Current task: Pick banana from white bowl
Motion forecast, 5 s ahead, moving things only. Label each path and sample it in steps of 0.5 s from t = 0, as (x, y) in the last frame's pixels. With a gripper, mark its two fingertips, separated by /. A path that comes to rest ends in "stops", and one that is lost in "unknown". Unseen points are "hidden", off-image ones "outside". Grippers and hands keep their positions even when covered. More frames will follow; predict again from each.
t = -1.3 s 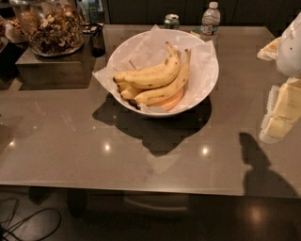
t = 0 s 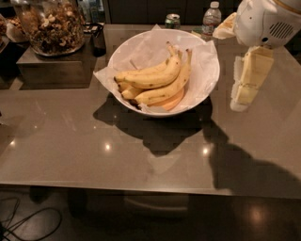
yellow banana: (159, 75) (159, 75) (159, 75) (159, 75) (159, 75) (159, 75) (159, 75) (156, 74) (150, 69) (152, 68) (157, 65)
robot gripper: (237, 108)/(214, 35) (210, 97)/(178, 32) (189, 93)/(152, 33) (185, 90)/(151, 33) (174, 87)/(143, 35) (169, 88)/(143, 38) (161, 87)/(140, 47) (158, 84)/(145, 61) (151, 78)/(145, 64) (153, 77)/(147, 63) (158, 74)/(152, 60)

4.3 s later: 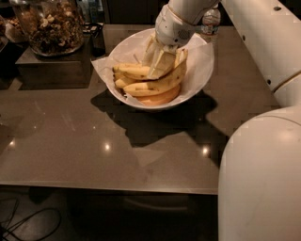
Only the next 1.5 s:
yellow banana: (150, 69) (155, 66) (159, 65) (162, 66)
robot gripper: (151, 78)/(145, 64) (156, 75)/(150, 61) (158, 76)/(154, 58) (160, 79)/(157, 56)

